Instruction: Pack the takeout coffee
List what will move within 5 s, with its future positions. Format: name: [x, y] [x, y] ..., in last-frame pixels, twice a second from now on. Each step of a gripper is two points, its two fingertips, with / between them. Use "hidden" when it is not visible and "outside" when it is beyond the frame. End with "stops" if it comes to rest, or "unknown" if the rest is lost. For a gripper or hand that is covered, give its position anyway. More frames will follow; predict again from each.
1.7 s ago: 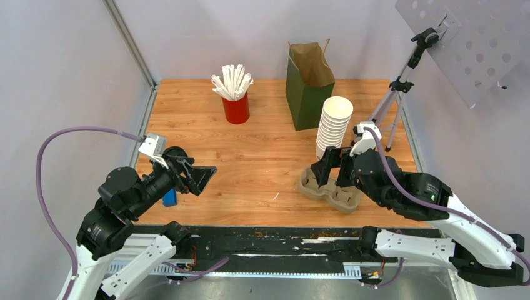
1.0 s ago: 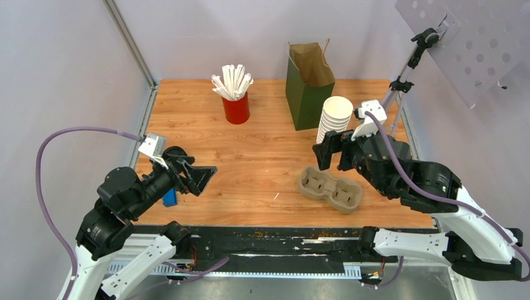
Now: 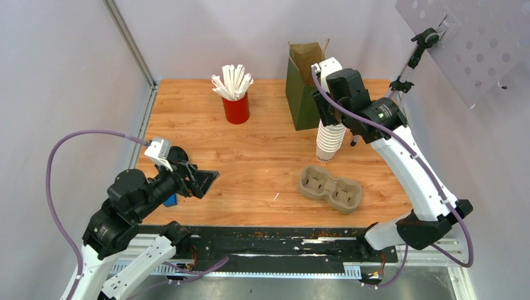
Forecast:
white paper cup: hidden hidden [336, 114] [336, 113] [336, 106] [336, 95] [314, 99] [283, 138] [257, 175] [251, 182] [249, 184]
robot's left gripper: [199, 165]/[218, 171] [205, 173]/[226, 179] [205, 172]/[225, 178] [202, 171]/[223, 177] [200, 171]/[221, 177] [201, 171]/[223, 177] [201, 171]/[223, 176] [182, 169]/[206, 169] [181, 169]/[206, 167] [174, 168]/[198, 163] [178, 168]/[201, 164]
robot's right gripper: [325, 113]/[336, 108] [319, 109]/[326, 106] [324, 107]/[328, 105] [323, 105]/[324, 105] [330, 97]/[331, 96] [334, 79]/[335, 79] [323, 75]/[324, 75] [274, 149]/[274, 148] [252, 187]/[252, 187] [249, 195]/[249, 194] [250, 200]/[250, 199]

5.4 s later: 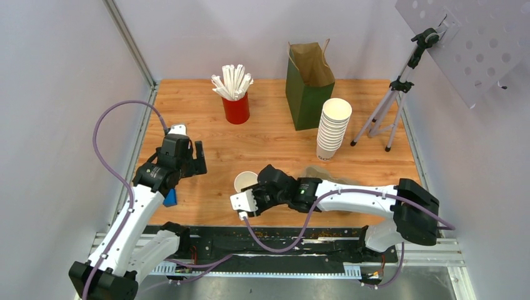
robot's left gripper: [177, 169]/[201, 164] [164, 159]/[189, 151] [159, 173]/[174, 157] [167, 177]/[173, 165] [168, 171]/[172, 162] [168, 172]/[171, 166] [168, 172]/[170, 167] [169, 171]/[170, 168] [167, 165]/[167, 165] stops
robot's right gripper: [249, 204]/[246, 194] [238, 192]/[240, 163] [250, 173]/[266, 146] [260, 181]/[277, 157] [270, 179]/[286, 155] [271, 180]/[288, 156] [270, 180]/[287, 156] [270, 180]/[286, 156] [266, 182]/[281, 158] [260, 183]/[275, 159] [256, 184]/[271, 161]

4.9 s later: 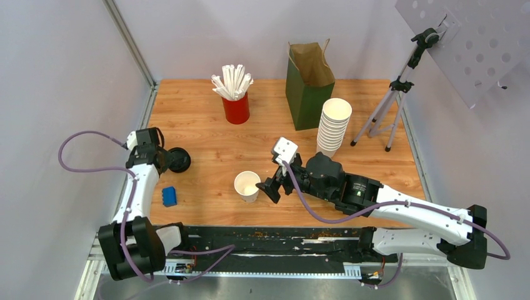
black cup lid: [177, 159] [177, 159] [177, 159] [177, 159] [177, 158] [185, 145] [220, 140] [240, 143] [249, 151] [252, 155] [253, 152]
robot's left gripper: [166, 163]/[168, 161] [164, 164]/[167, 160] [163, 169]/[166, 164] [167, 166]/[168, 166] [165, 165]/[165, 165] [171, 153]/[171, 153] [211, 143]/[211, 143] [236, 147]/[236, 147] [246, 153]/[246, 153] [250, 156]/[250, 156] [250, 158]/[251, 152]
robot's right gripper: [256, 184]/[271, 161] [256, 184]/[271, 161] [256, 184]/[271, 161] [256, 185]/[271, 161] [256, 186]/[270, 162] [253, 187]/[268, 161] [252, 178]/[266, 148] [257, 172]/[272, 141] [248, 175]/[260, 144] [247, 171]/[259, 142] [248, 166]/[259, 140]

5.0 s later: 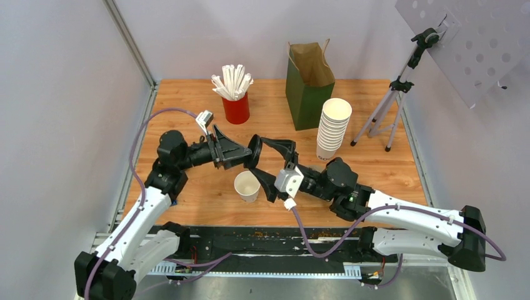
black cup lid: [253, 152] [253, 151] [239, 172] [249, 183] stops
robot's left gripper: [249, 157]/[251, 150] [199, 156]/[217, 147] [193, 168]/[208, 155] [200, 177]/[211, 164] [212, 178]/[220, 166] [218, 180]/[225, 168] [220, 180]/[226, 168] [223, 179]/[234, 171] [227, 176]/[240, 171] [230, 179]/[244, 176] [233, 178]/[247, 177]
robot's right gripper: [249, 165]/[259, 140] [249, 158]/[262, 135] [237, 184]/[249, 164] [246, 188]/[258, 170] [243, 185]/[255, 168] [242, 188]/[255, 169] [241, 186]/[254, 168] [251, 186]/[266, 167] [265, 196]/[270, 170] [264, 194]/[264, 168] [265, 196]/[265, 171]

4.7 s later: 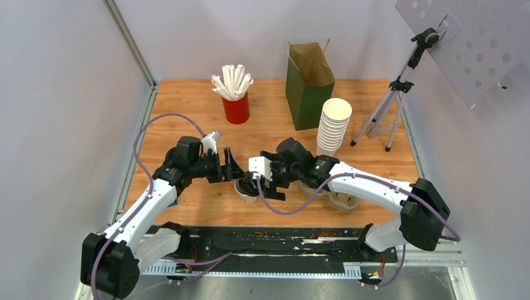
robot's left gripper: [232, 178]/[246, 175] [234, 179]/[247, 177] [235, 178]/[245, 177] [234, 180]/[243, 179] [233, 180]/[240, 179] stops
robot's right gripper: [265, 195]/[265, 169] [264, 196]/[263, 173] [258, 190]/[257, 172] [256, 191]/[256, 173] [256, 192]/[256, 170] [251, 181]/[259, 163] [250, 183]/[260, 170] [251, 183]/[261, 172] [248, 175]/[255, 169] [250, 181]/[256, 177] [252, 180]/[256, 178]

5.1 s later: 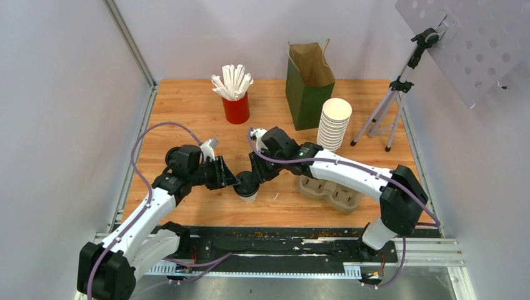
robot's left gripper: [233, 183]/[239, 182] [235, 182]/[240, 181] [238, 179]/[243, 178] [240, 179]/[244, 179] [239, 181]/[243, 180] [237, 184]/[243, 182] [238, 183]/[243, 181] [233, 176]/[244, 173] [231, 172]/[239, 170] [238, 177]/[243, 176] [234, 176]/[243, 174]
robot's right gripper: [252, 180]/[257, 178] [254, 179]/[257, 177] [258, 179]/[264, 177] [257, 183]/[265, 180] [257, 185]/[263, 183] [255, 173]/[261, 169] [257, 179]/[260, 177] [254, 169]/[261, 165] [249, 170]/[252, 168] [254, 176]/[256, 175] [254, 169]/[262, 165]

